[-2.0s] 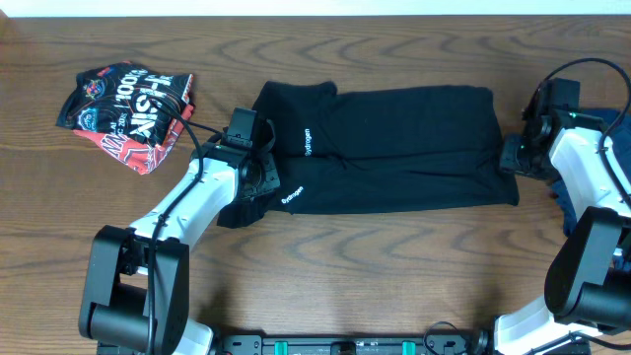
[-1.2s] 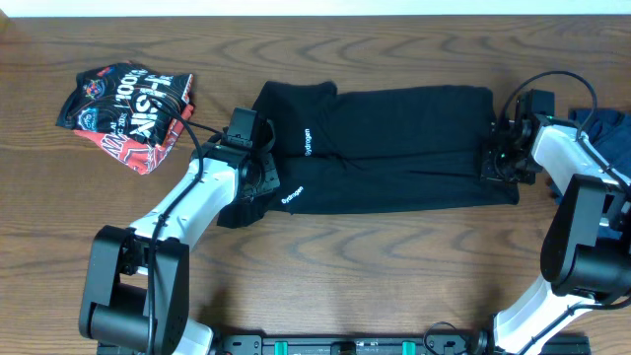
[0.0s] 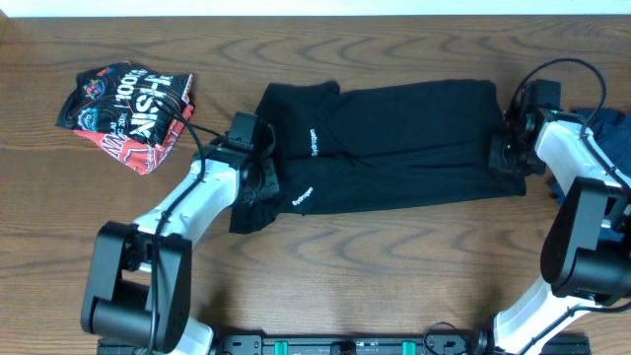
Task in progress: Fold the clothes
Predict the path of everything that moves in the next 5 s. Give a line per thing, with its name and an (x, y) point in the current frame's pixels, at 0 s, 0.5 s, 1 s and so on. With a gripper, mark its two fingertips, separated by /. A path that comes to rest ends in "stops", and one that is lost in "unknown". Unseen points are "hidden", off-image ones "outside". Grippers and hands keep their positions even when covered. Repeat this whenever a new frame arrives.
black t-shirt: (380, 151) (371, 159) (371, 159) (373, 166) (375, 174) stops
robot's left gripper: (257, 190)/(264, 188) (241, 230)/(249, 229) (241, 228)/(249, 227) (240, 229)/(249, 228) (229, 234)/(238, 233) (221, 181)/(246, 179) (225, 92)/(251, 87) (254, 93)/(276, 90) (284, 101)/(286, 101) stops
robot's right gripper: (499, 166)/(508, 167) (504, 208)/(509, 210) (503, 152)/(506, 153) (497, 176)/(497, 176) (508, 224)/(508, 224) (510, 197)/(523, 201) (504, 143)/(539, 153) (502, 145)/(537, 155) (503, 146)/(535, 155) (502, 120)/(532, 127) (485, 120)/(514, 125)

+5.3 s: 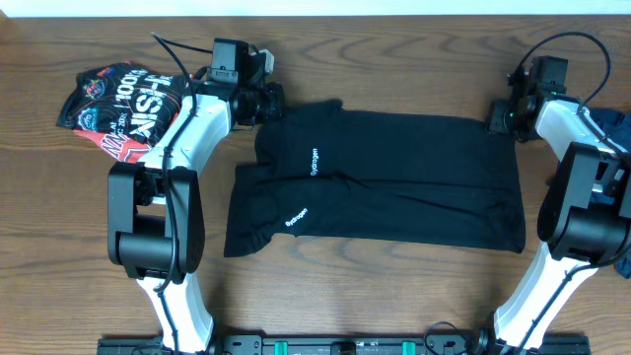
black t-shirt: (375, 177) (375, 177) (375, 181) (376, 182) (376, 182) (376, 185) (377, 189) (375, 202) (375, 207) stops
robot's left gripper: (283, 106)/(284, 105) (283, 106)/(284, 106) (279, 118)/(280, 118) (277, 121)/(278, 121) (277, 121)/(278, 121) (277, 121)/(278, 121) (275, 140)/(276, 139) (268, 181)/(269, 181) (265, 198)/(266, 198) (277, 172)/(278, 172) (270, 164)/(271, 163)
robot's right gripper: (488, 122)/(510, 126) (498, 126)/(498, 126) (512, 137)/(512, 137) (513, 124)/(529, 129) (497, 128)/(513, 134) (502, 133)/(502, 133) (518, 142)/(518, 142) (525, 182)/(525, 182) (524, 215)/(525, 215) (532, 219)/(532, 219) (531, 221)/(531, 221)

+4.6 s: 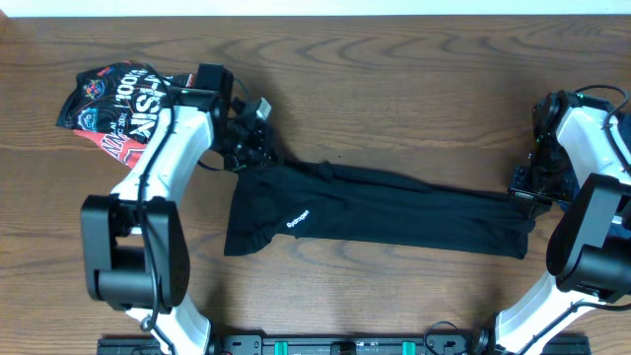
black t-shirt: (375, 209) (375, 210) (374, 209) (373, 210) (373, 204) (373, 194) (373, 185) (373, 183) (373, 183) (378, 183) (385, 182)
robot's left gripper: (279, 163)/(280, 162) (272, 172)/(273, 172) (258, 218)/(261, 218) (243, 152)/(261, 150) (287, 180)/(305, 180) (294, 213)/(312, 213) (303, 176)/(319, 175) (292, 170)/(309, 168) (262, 172)/(285, 169) (261, 172)/(284, 169) (257, 172)/(279, 169)
robot's right gripper: (532, 218)/(532, 218) (528, 225)/(530, 225) (512, 225)/(523, 229) (509, 224)/(523, 229) (506, 223)/(525, 230) (498, 206)/(520, 214) (495, 167)/(516, 176) (507, 157)/(532, 168) (499, 173)/(532, 180) (501, 181)/(501, 181) (539, 170)/(539, 170)

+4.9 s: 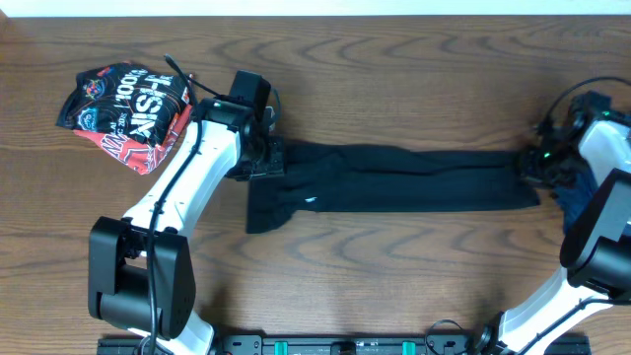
black t-shirt: (386, 182) (381, 180) (369, 180) (367, 180) (367, 180) (367, 180) (367, 180) (367, 180) (336, 177) (331, 169) (326, 161)
robot's left gripper: (258, 173)/(281, 170) (256, 173)/(279, 170) (256, 174)/(279, 171) (256, 174)/(279, 172) (255, 175)/(279, 172) (251, 174)/(285, 170) (257, 182)/(291, 178) (283, 188)/(292, 187) (255, 179)/(256, 179) (226, 144)/(228, 144) (294, 132)/(295, 132)
robot's right gripper: (525, 181)/(525, 181) (487, 153)/(487, 153) (432, 160)/(432, 160) (399, 170)/(412, 167) (441, 152)/(452, 151) (422, 173)/(431, 172) (420, 177)/(429, 176) (420, 177)/(429, 176) (420, 167)/(429, 166) (443, 148)/(454, 148) (402, 172)/(412, 171)

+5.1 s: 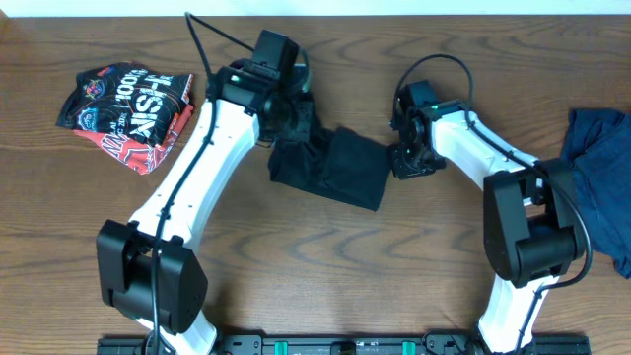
black t-shirt: (325, 160) (335, 167) (340, 168) (342, 167) (342, 167) (347, 166) (355, 163) (353, 164) (349, 168) (345, 171) (342, 174)
robot's left gripper: (301, 131)/(302, 131) (334, 150)/(335, 150) (344, 151)/(362, 156) (273, 106)/(291, 105) (280, 134)/(296, 133) (278, 178)/(294, 178) (274, 161)/(293, 161) (296, 94)/(316, 96) (304, 142)/(320, 145) (291, 188)/(300, 189) (271, 158)/(289, 157)
robot's right gripper: (399, 173)/(408, 171) (392, 174)/(402, 172) (393, 176)/(404, 175) (415, 112)/(425, 112) (366, 139)/(373, 139) (382, 157)/(389, 157) (415, 118)/(427, 118) (380, 152)/(391, 151) (388, 174)/(400, 173) (402, 123)/(419, 121) (383, 149)/(398, 149)

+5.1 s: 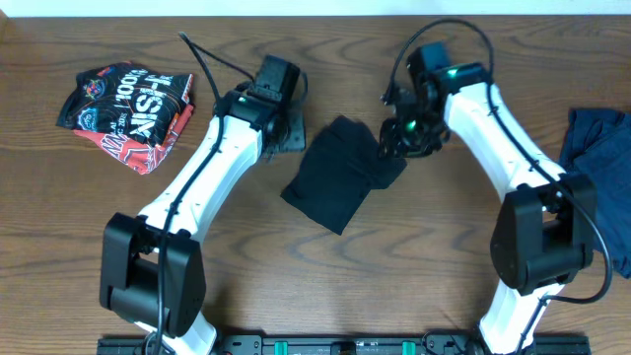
black t-shirt: (342, 174) (337, 172) (343, 164) (344, 163) (345, 162) (345, 162) (344, 162) (358, 168) (305, 130) (215, 70) (158, 70)
robot's left gripper: (276, 135)/(295, 134) (297, 152)/(314, 152) (298, 166)/(315, 167) (293, 162)/(310, 164) (293, 162)/(309, 164) (267, 141)/(301, 142) (275, 127)/(306, 120) (318, 141)/(340, 134) (321, 121)/(322, 120) (201, 46)/(203, 46) (118, 46)/(119, 45)
robot's right gripper: (378, 160)/(394, 158) (371, 177)/(386, 175) (367, 135)/(384, 131) (365, 139)/(376, 137) (366, 187)/(373, 186) (376, 180)/(384, 180) (413, 143)/(445, 144) (423, 151)/(457, 152) (425, 152)/(459, 152) (429, 152)/(463, 152) (431, 152)/(465, 152)

